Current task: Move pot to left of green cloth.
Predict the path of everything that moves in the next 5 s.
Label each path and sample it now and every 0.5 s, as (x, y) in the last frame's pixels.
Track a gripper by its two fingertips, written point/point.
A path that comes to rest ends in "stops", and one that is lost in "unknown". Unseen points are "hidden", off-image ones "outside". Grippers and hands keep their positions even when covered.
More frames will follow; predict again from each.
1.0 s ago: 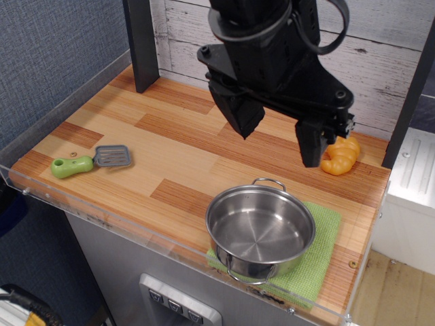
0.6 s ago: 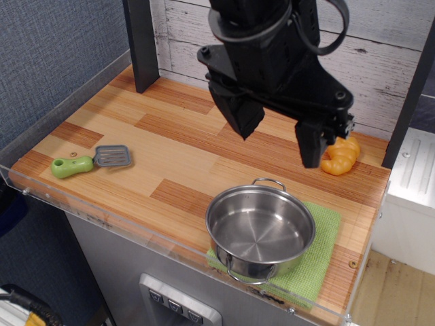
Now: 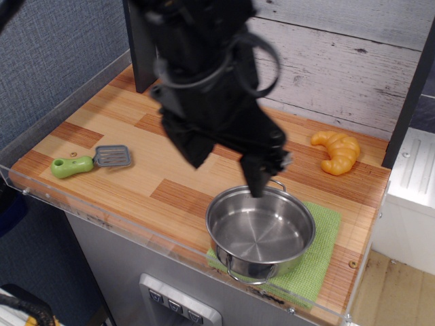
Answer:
stainless steel pot: (260, 232) (260, 232) (260, 232) (260, 232) (260, 232) (267, 244) (272, 231) (246, 164) (189, 138) (176, 160) (162, 183)
black robot gripper: (196, 167)/(257, 196) (171, 187)/(231, 209) (162, 204)/(220, 223) (178, 222)/(230, 237) (198, 236)/(226, 244) (209, 232)/(219, 235) (217, 208)/(226, 213) (191, 145)/(200, 149) (138, 122)/(147, 126) (129, 146)/(137, 149) (120, 169)/(128, 172)

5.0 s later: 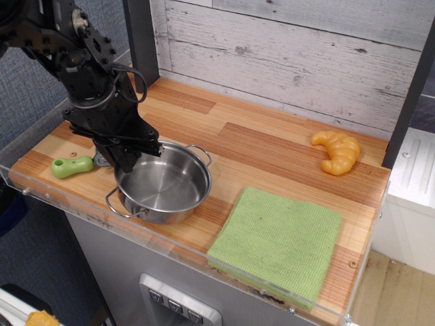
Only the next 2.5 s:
stainless steel pot: (162, 183) (162, 186) (156, 190) stops
black robot gripper: (120, 169)/(128, 172) (120, 175)/(128, 178) (111, 188)/(119, 191) (101, 190)/(136, 193) (98, 167)/(148, 174) (101, 120)/(152, 130)

